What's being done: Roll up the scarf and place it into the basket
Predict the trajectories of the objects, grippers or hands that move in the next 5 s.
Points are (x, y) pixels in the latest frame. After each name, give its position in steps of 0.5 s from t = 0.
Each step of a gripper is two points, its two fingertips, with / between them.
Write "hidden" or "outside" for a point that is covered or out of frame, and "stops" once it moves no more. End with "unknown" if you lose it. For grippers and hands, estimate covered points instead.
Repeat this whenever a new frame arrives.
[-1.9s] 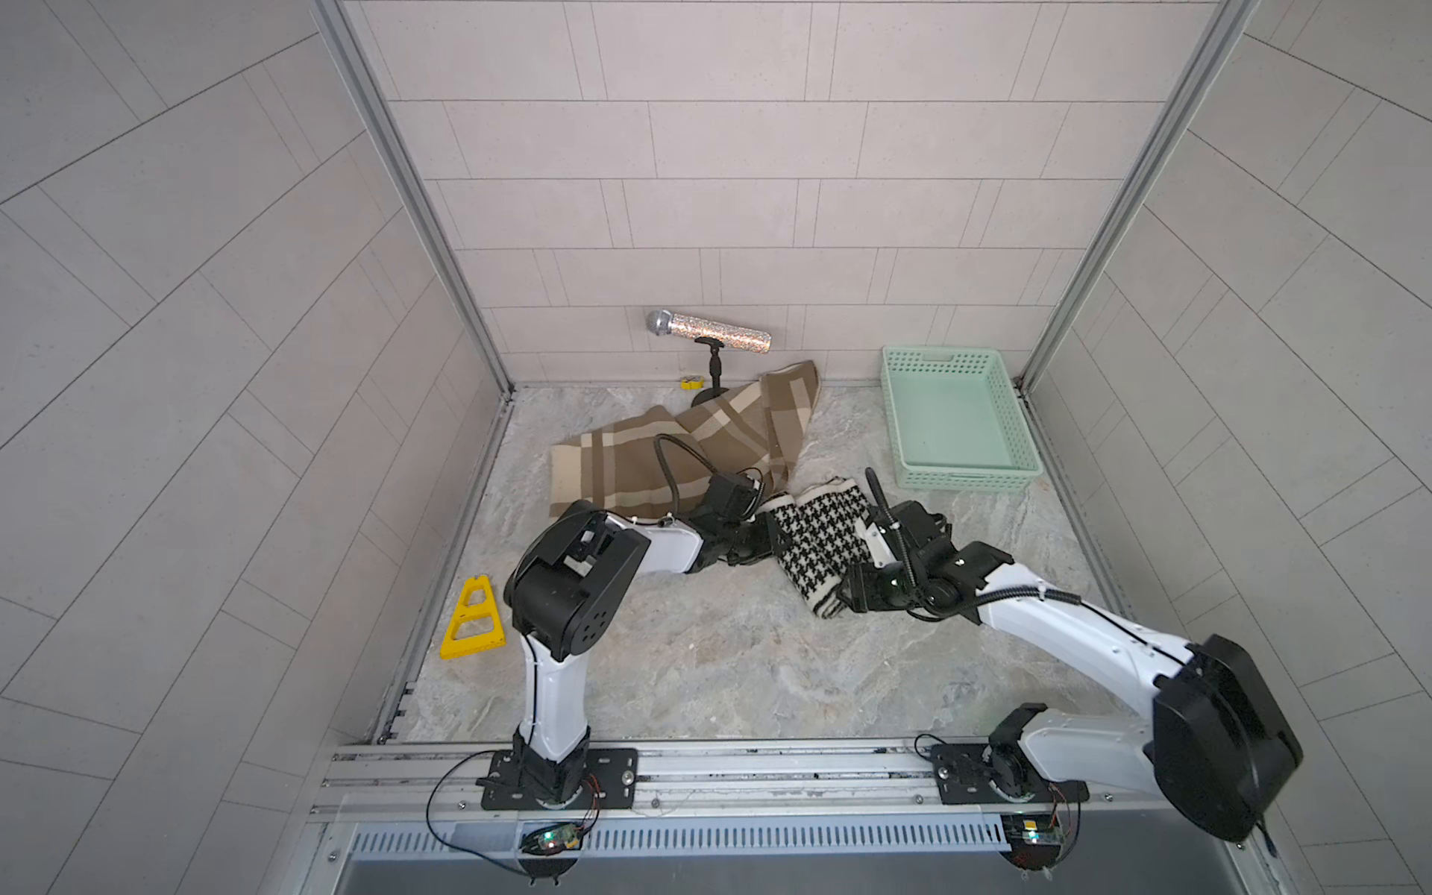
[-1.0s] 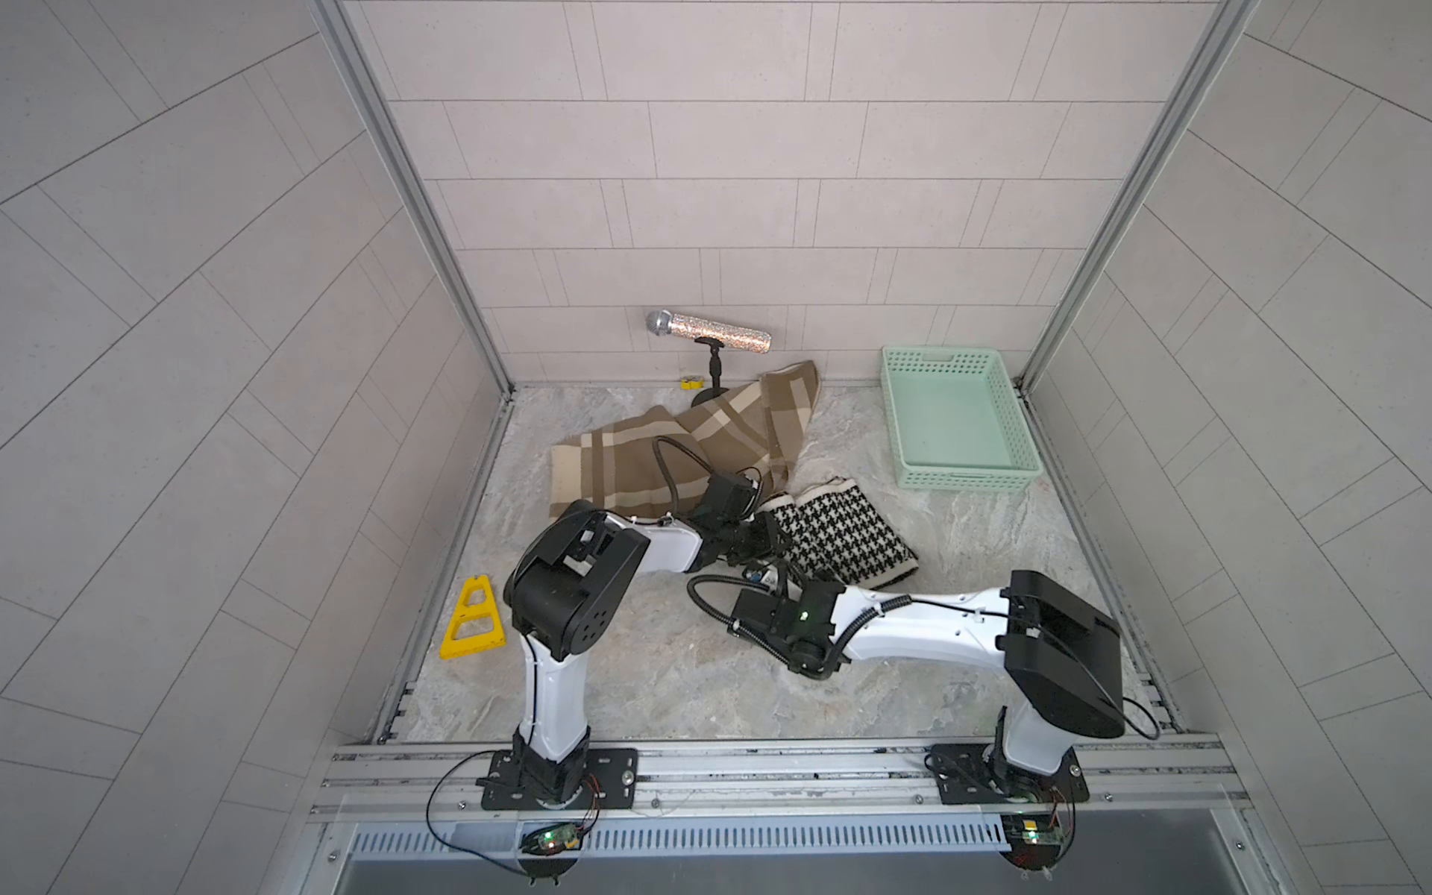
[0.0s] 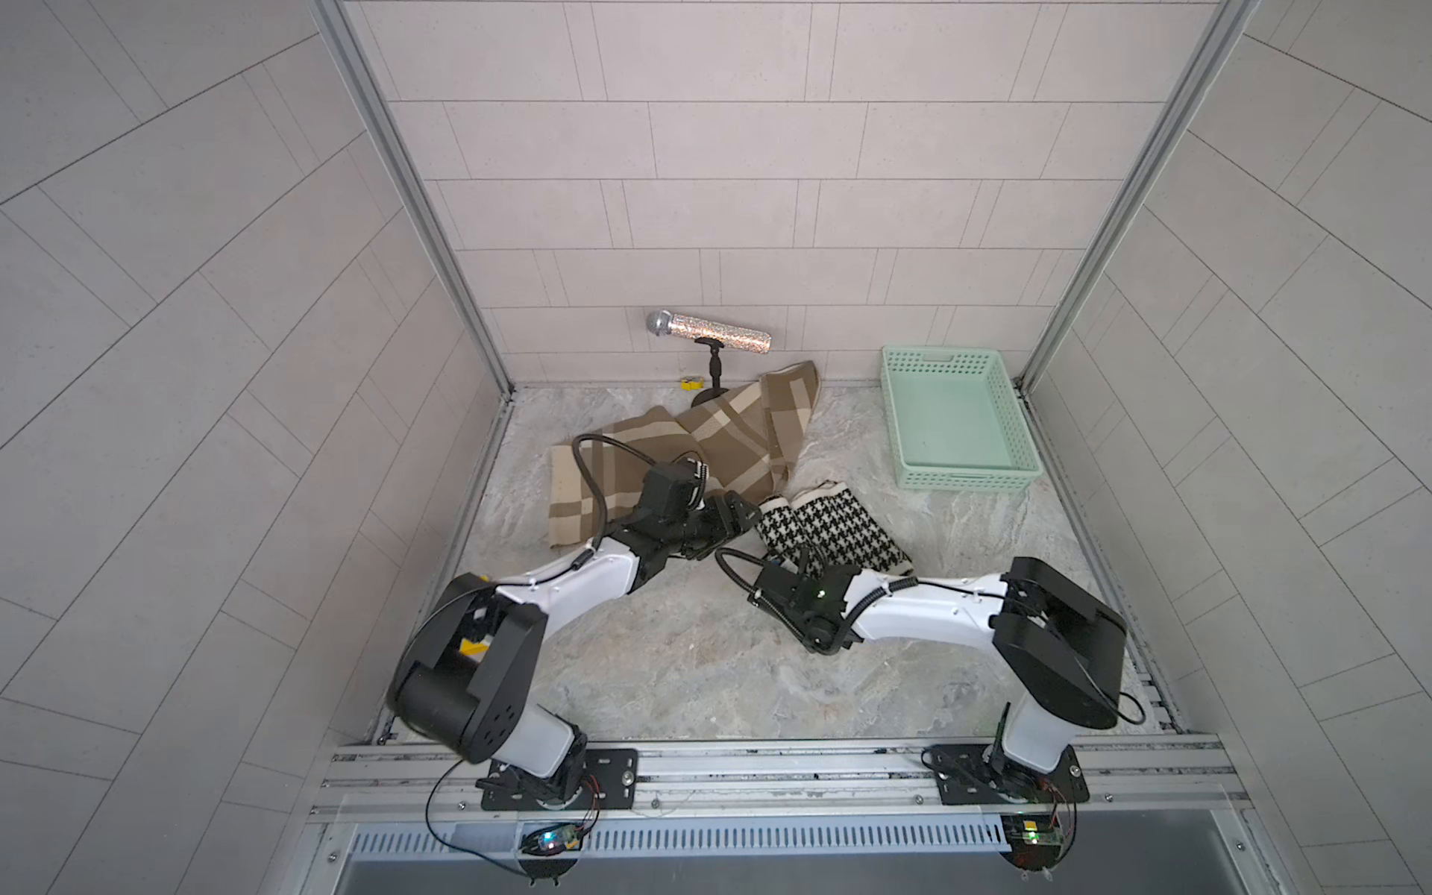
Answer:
black and white houndstooth scarf: (830, 548) (800, 574) (815, 557) (829, 557) (836, 555) (832, 553) (832, 553) (837, 553) (836, 556) (840, 559) (849, 565)
left gripper: (759, 526)/(752, 506) (725, 547)/(723, 527) (759, 560)/(757, 536) (800, 543)/(798, 526) (813, 539)/(811, 523) (819, 539)/(817, 521) (828, 532)/(826, 514) (788, 530)/(786, 512) (789, 557)/(787, 533) (814, 559)/(814, 536) (828, 564)/(831, 540)
right gripper: (776, 597)/(783, 575) (793, 638)/(792, 618) (814, 608)/(820, 590) (833, 602)/(838, 584) (835, 601)/(839, 581) (794, 609)/(797, 588) (792, 599)/(797, 579) (814, 611)/(816, 588) (832, 614)/(834, 590) (844, 615)/(846, 590) (858, 608)/(864, 585)

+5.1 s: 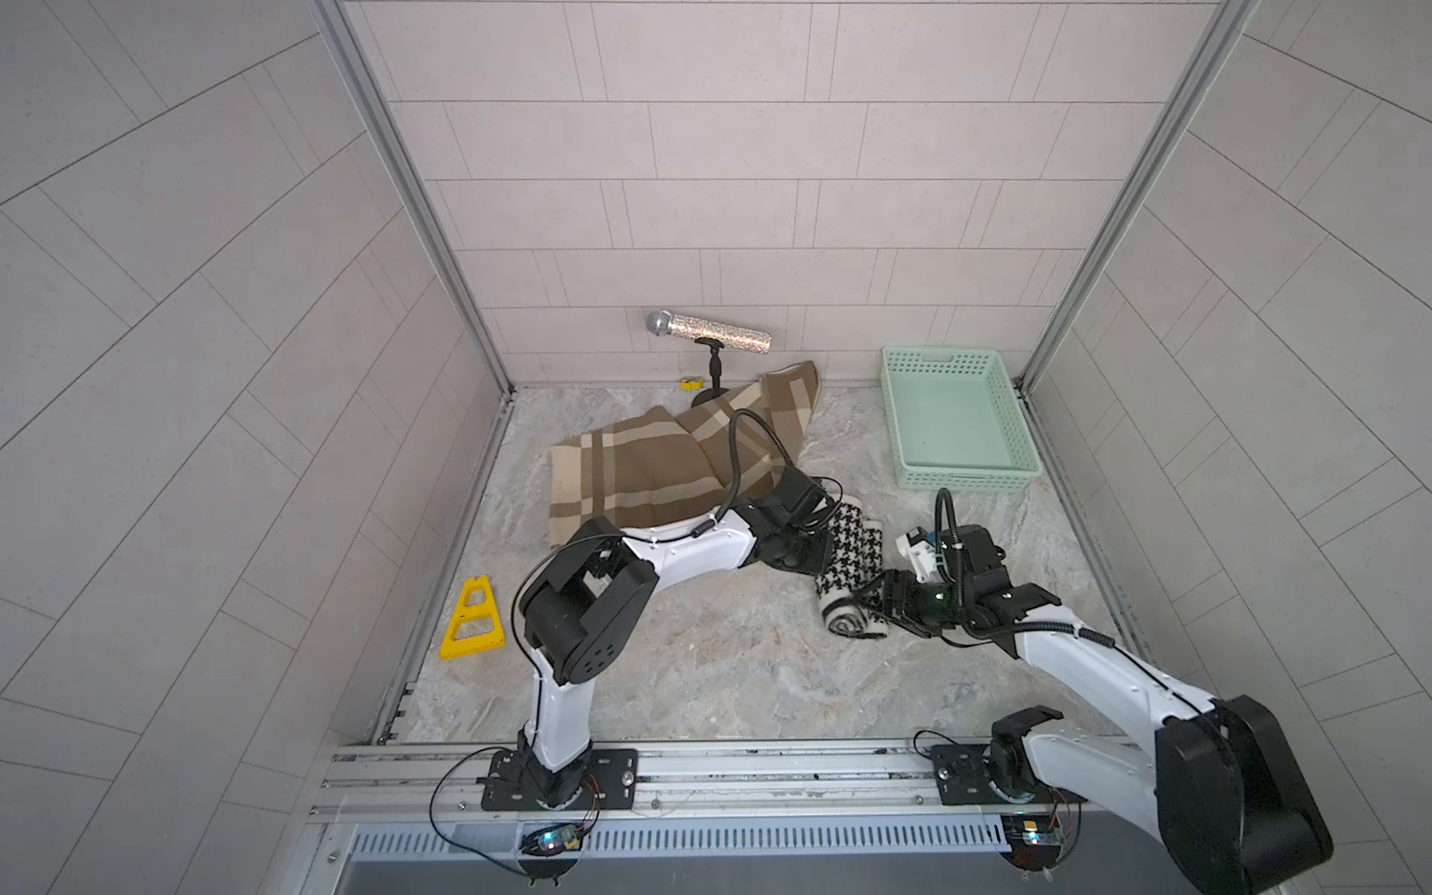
black and white houndstooth scarf: (850, 566) (822, 572) (819, 575) (819, 575) (817, 574) (821, 571) (831, 570) (837, 567) (839, 564) (832, 548) (874, 473)
left gripper: (830, 566)/(835, 541) (821, 563)/(840, 543) (838, 569)/(861, 554) (835, 572)/(859, 557) (824, 578)/(849, 562) (814, 584)/(833, 565) (820, 588)/(830, 564) (824, 590)/(828, 563) (825, 589)/(828, 562) (792, 562)/(792, 538) (755, 544)/(754, 521)
right gripper: (861, 606)/(868, 584) (868, 586)/(880, 567) (866, 569)/(874, 551) (857, 572)/(865, 553) (845, 573)/(850, 553) (842, 567)/(844, 544) (850, 561)/(851, 536) (854, 563)/(854, 536) (853, 577)/(853, 552) (860, 567)/(858, 542) (897, 500)/(897, 477)

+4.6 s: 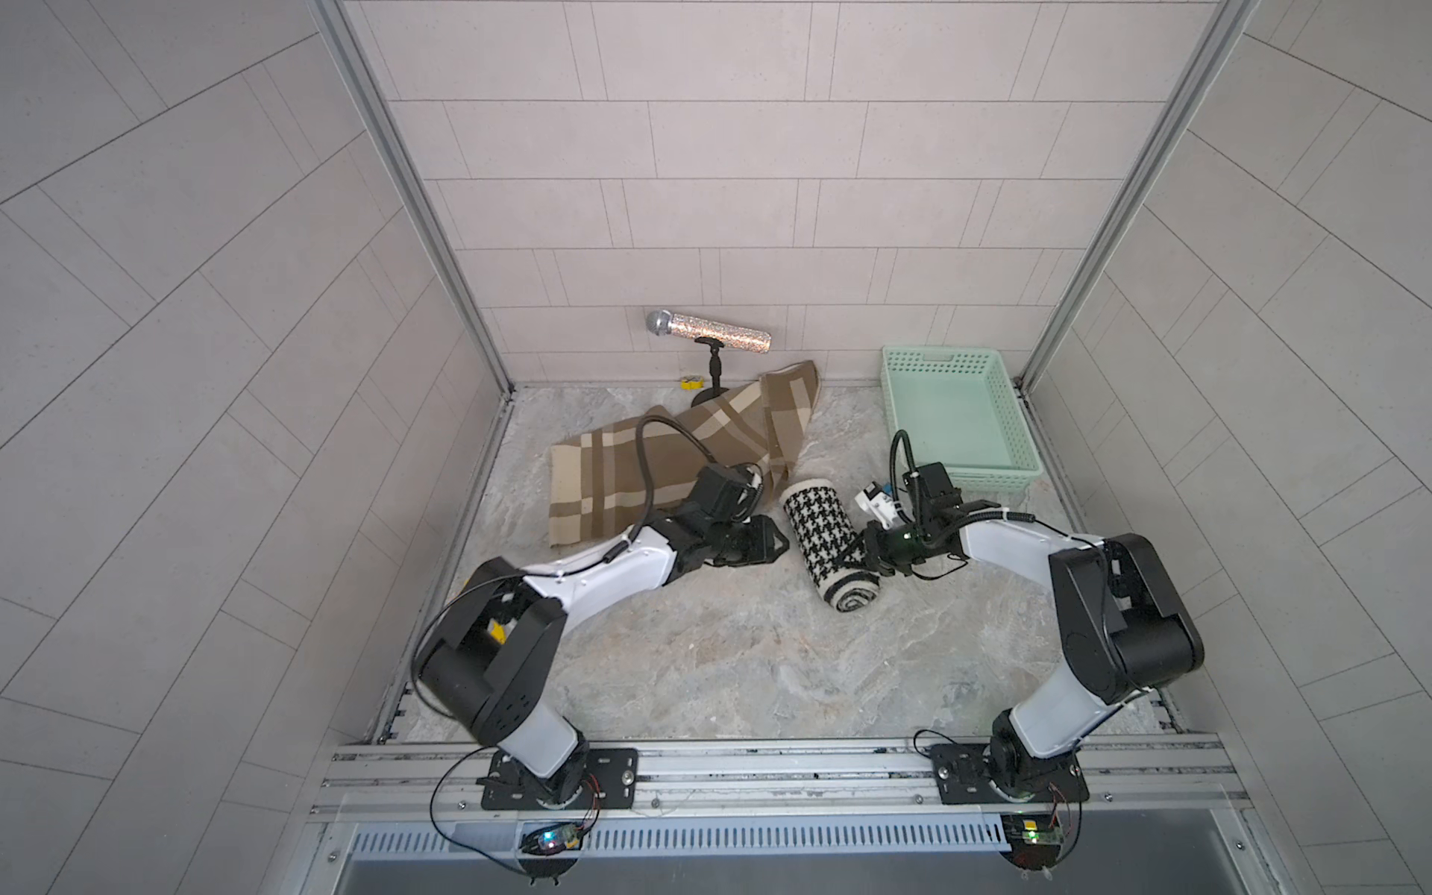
black and white houndstooth scarf: (830, 544) (885, 455) (929, 387) (934, 397) (924, 405) (905, 411) stops
brown plaid scarf: (689, 461) (689, 461) (689, 461) (689, 461) (689, 461) (689, 461) (689, 461) (689, 461) (695, 462) (706, 476) (713, 507)
left gripper: (783, 555)/(783, 533) (748, 541)/(747, 518) (720, 531)/(718, 506) (719, 532)/(717, 507) (720, 534)/(717, 509) (724, 536)/(720, 510) (720, 526)/(716, 501) (730, 503)/(729, 479) (760, 504)/(760, 486) (762, 521)/(761, 506) (715, 526)/(711, 508)
right gripper: (861, 564)/(859, 539) (906, 484)/(906, 461) (943, 421)/(945, 399) (947, 426)/(949, 405) (936, 429)/(938, 409) (915, 433)/(917, 411) (936, 442)/(918, 417) (949, 464)/(939, 440) (945, 498)/(951, 473) (924, 519)/(930, 496) (867, 512)/(877, 499)

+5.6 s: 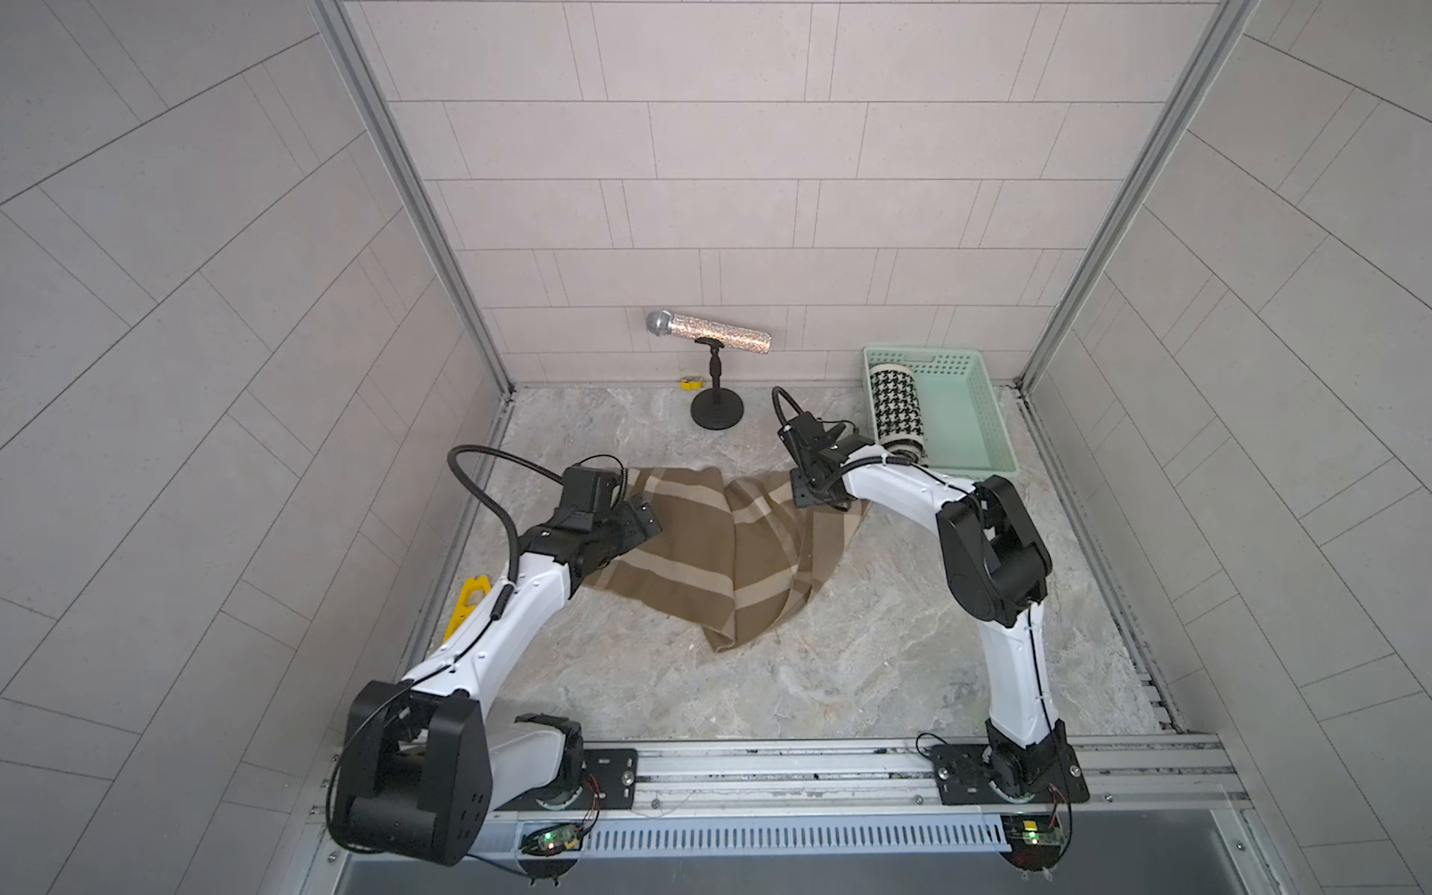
brown plaid scarf: (723, 544) (723, 544) (724, 544) (720, 541) (750, 520) (786, 485) (796, 475) (767, 546) (770, 565) (793, 570) (816, 575)
left gripper: (658, 533)/(651, 510) (618, 541)/(623, 519) (588, 547)/(600, 524) (577, 518)/(584, 502) (537, 461)/(542, 450) (518, 414)/(521, 403) (521, 421)/(524, 409) (521, 516)/(526, 503) (533, 509)/(539, 495) (646, 523)/(651, 509) (758, 538)/(763, 523)
right gripper: (799, 503)/(814, 503) (799, 500)/(816, 501) (800, 497)/(817, 499) (825, 495)/(836, 492) (933, 500)/(937, 489) (1010, 496)/(1013, 483) (1021, 514)/(1026, 501) (995, 601)/(1005, 582) (999, 604)/(1014, 577) (982, 581)/(993, 556) (964, 557)/(973, 534)

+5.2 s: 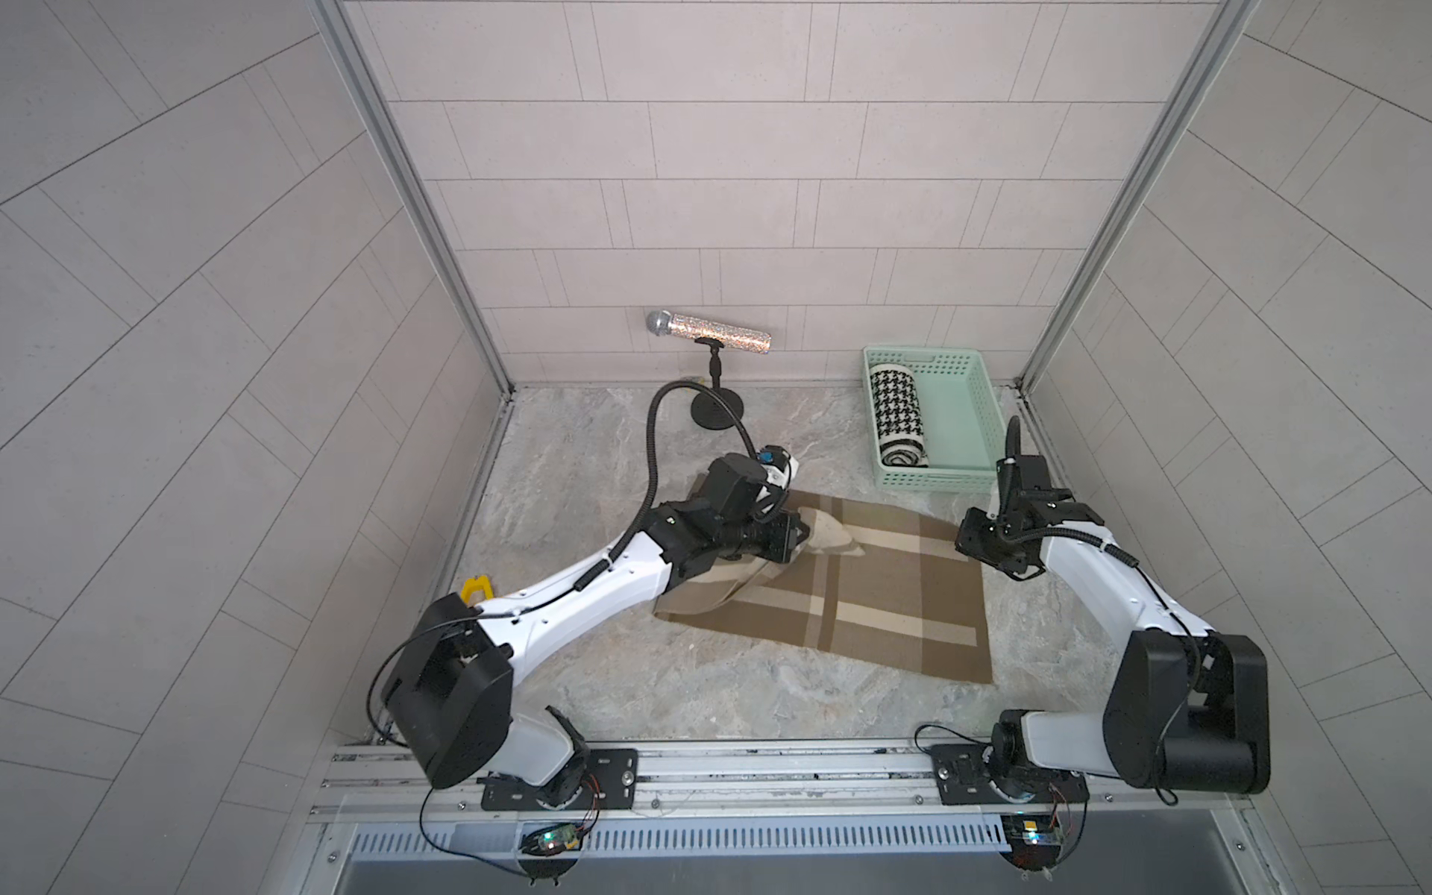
brown plaid scarf: (826, 577) (828, 577) (792, 548) (772, 546) (781, 548) (783, 548) (783, 546) (783, 544) (785, 541) (799, 548) (799, 548)
left gripper: (803, 544)/(808, 528) (761, 595)/(761, 577) (698, 548)/(698, 533) (677, 530)/(676, 515) (690, 541)/(688, 527) (692, 544)/(692, 531) (696, 536)/(695, 522) (700, 528)/(698, 512) (745, 535)/(747, 519) (790, 566)/(797, 553) (812, 575)/(819, 562)
right gripper: (958, 548)/(964, 526) (946, 584)/(953, 566) (893, 582)/(899, 566) (855, 545)/(862, 528) (800, 510)/(809, 490) (785, 521)/(794, 506) (785, 498)/(792, 485) (785, 474)/(790, 463) (848, 441)/(852, 430) (882, 463)/(886, 452) (900, 469)/(905, 458)

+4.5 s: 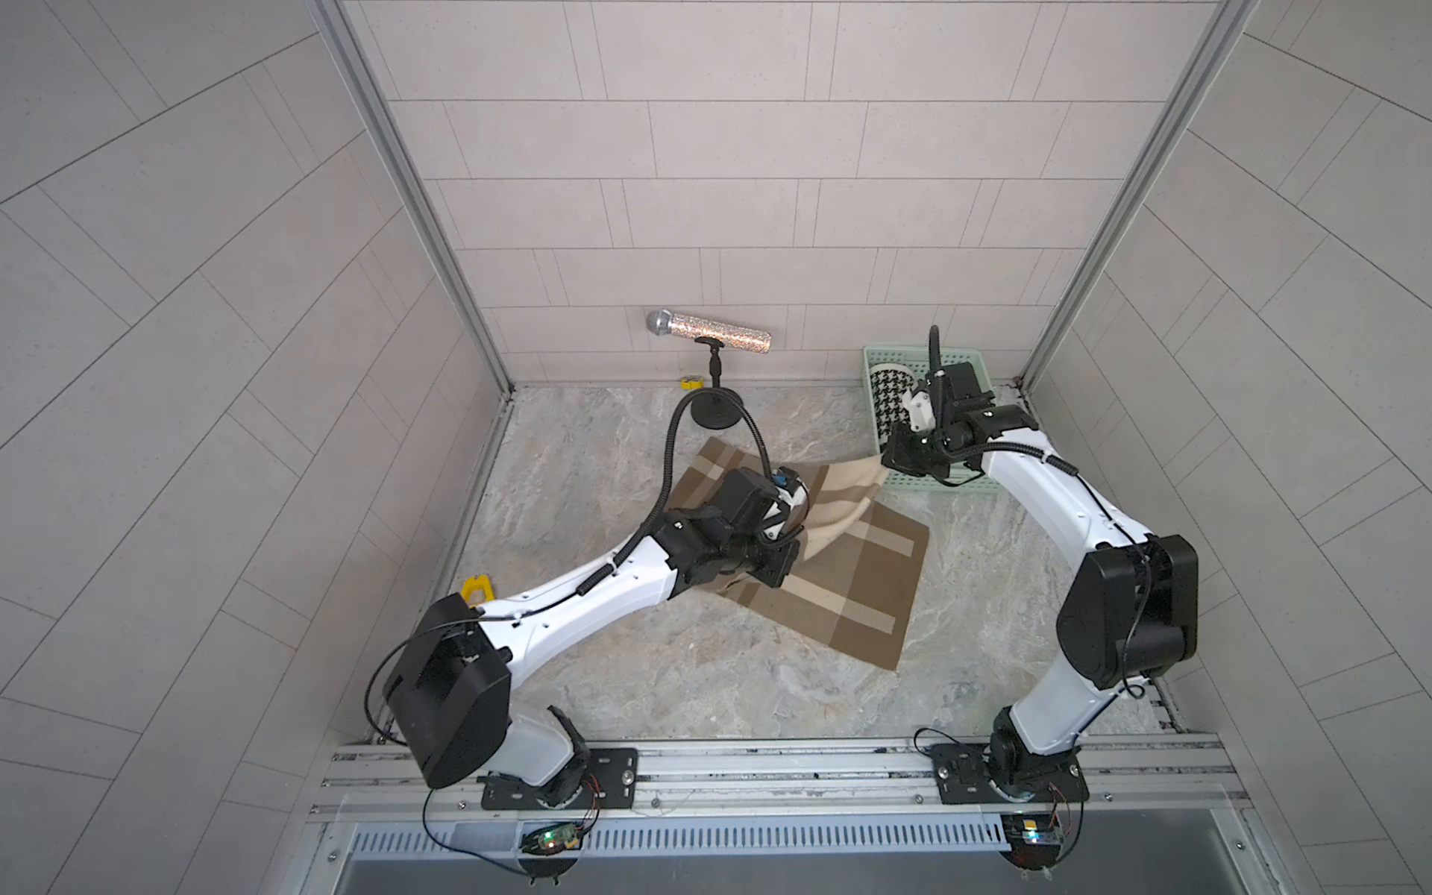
brown plaid scarf: (799, 548) (799, 548) (801, 552) (803, 552) (806, 551) (807, 551) (805, 553) (803, 555) (803, 555) (785, 560) (754, 544)
left gripper: (790, 566)/(797, 553) (812, 575)/(819, 562) (836, 595)/(845, 580) (850, 602)/(859, 587) (860, 606)/(869, 590) (852, 599)/(862, 584) (774, 550)/(787, 538) (696, 501)/(712, 492) (679, 525)/(700, 520) (661, 570)/(678, 558) (640, 597)/(652, 582)
right gripper: (882, 463)/(886, 452) (900, 469)/(905, 458) (915, 479)/(919, 468) (922, 483)/(927, 472) (928, 486)/(934, 475) (931, 496)/(937, 483) (920, 535)/(924, 517) (908, 575)/(911, 550) (905, 594)/(905, 573) (890, 583)/(888, 565) (841, 526)/(835, 510)

